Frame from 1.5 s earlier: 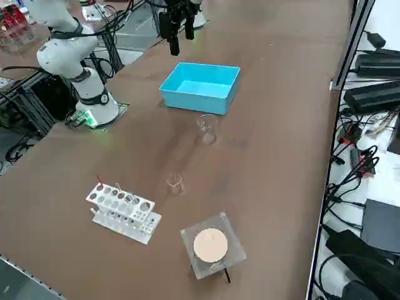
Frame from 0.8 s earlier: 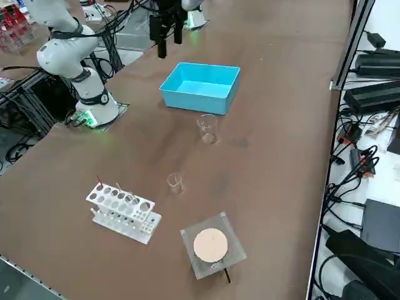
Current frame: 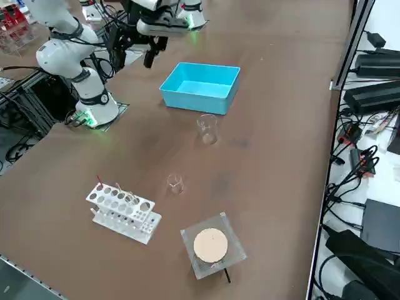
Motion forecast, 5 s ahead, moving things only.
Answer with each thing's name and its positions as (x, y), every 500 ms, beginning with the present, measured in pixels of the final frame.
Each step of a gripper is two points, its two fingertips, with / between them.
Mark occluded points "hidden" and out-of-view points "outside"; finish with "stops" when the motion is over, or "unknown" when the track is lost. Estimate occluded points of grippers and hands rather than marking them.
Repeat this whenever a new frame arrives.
gripper: (118, 68)/(147, 68) (121, 91)/(152, 101) (120, 117)/(147, 132) (114, 134)/(138, 146) (112, 152)/(132, 160) (111, 169)/(133, 178) (112, 178)/(135, 185) (111, 183)/(130, 190) (110, 186)/(125, 192) (114, 189)/(124, 193) (113, 190)/(121, 193)

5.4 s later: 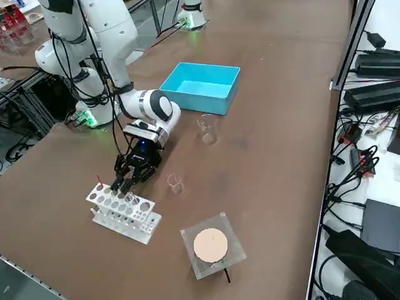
clear glass stirring rod: (123, 197) (123, 197) (123, 197) (123, 197) (122, 196) (121, 195) (118, 191) (115, 186) (121, 152) (127, 118) (147, 108)
gripper: (114, 190)/(121, 193) (115, 190)/(122, 193) (116, 191)/(121, 193) (118, 191)/(119, 192) (116, 190)/(117, 191) (115, 189)/(116, 190) (112, 184)/(113, 185) (107, 178)/(108, 179) (98, 161)/(100, 162) (113, 114)/(114, 114) (157, 69)/(158, 70)

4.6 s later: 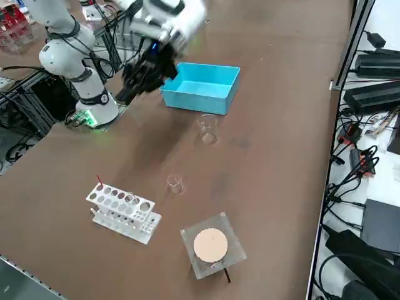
clear glass stirring rod: (129, 109) (153, 107) (178, 105) (197, 105) (200, 110) (202, 116) (203, 120) (204, 124) (204, 127) stops
gripper: (123, 99)/(124, 100) (166, 67)/(167, 68) (186, 88)/(187, 89) (191, 97)/(192, 98) (194, 104)/(195, 105) (196, 108)/(197, 108) (196, 113)/(197, 114) (198, 116)/(200, 117) (196, 117)/(201, 121) (192, 110)/(209, 120) (188, 95)/(206, 109)

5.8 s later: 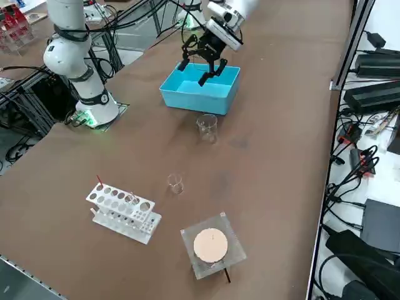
gripper: (179, 71)/(200, 86) (170, 93)/(192, 109) (152, 116)/(172, 134) (118, 127)/(139, 143) (111, 147)/(130, 161) (103, 165)/(122, 177) (98, 166)/(116, 178) (91, 169)/(109, 180) (90, 172)/(106, 182) (91, 176)/(103, 183) (93, 178)/(101, 183)

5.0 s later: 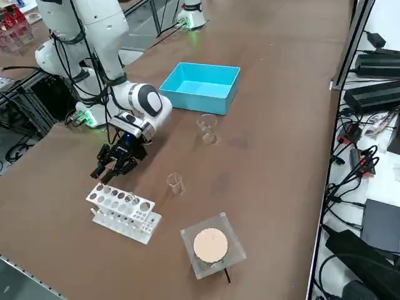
red plastic spoon: (104, 190) (104, 190) (104, 190) (103, 190) (101, 189) (100, 186) (98, 183) (97, 180) (95, 177) (92, 171) (107, 157)
gripper: (93, 178)/(101, 183) (95, 180)/(99, 183) (97, 181)/(98, 182) (96, 181)/(97, 181) (95, 180)/(95, 180) (93, 177)/(93, 177) (92, 175)/(92, 175) (91, 173)/(91, 173) (89, 169)/(89, 169) (86, 163)/(86, 163) (92, 146)/(93, 146)

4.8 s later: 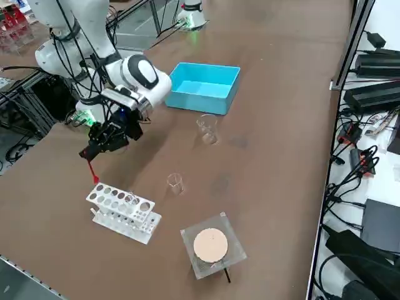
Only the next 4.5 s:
red plastic spoon: (91, 167) (123, 147) (155, 141) (178, 148) (178, 152) (172, 159) (166, 166) (166, 168) (169, 168) (172, 180)
gripper: (84, 157)/(85, 158) (113, 132)/(113, 133) (154, 134)/(155, 134) (173, 142)/(174, 143) (172, 149)/(172, 150) (164, 158)/(164, 158) (157, 162)/(158, 162) (159, 162)/(160, 162) (161, 162)/(163, 163) (155, 156)/(170, 165)

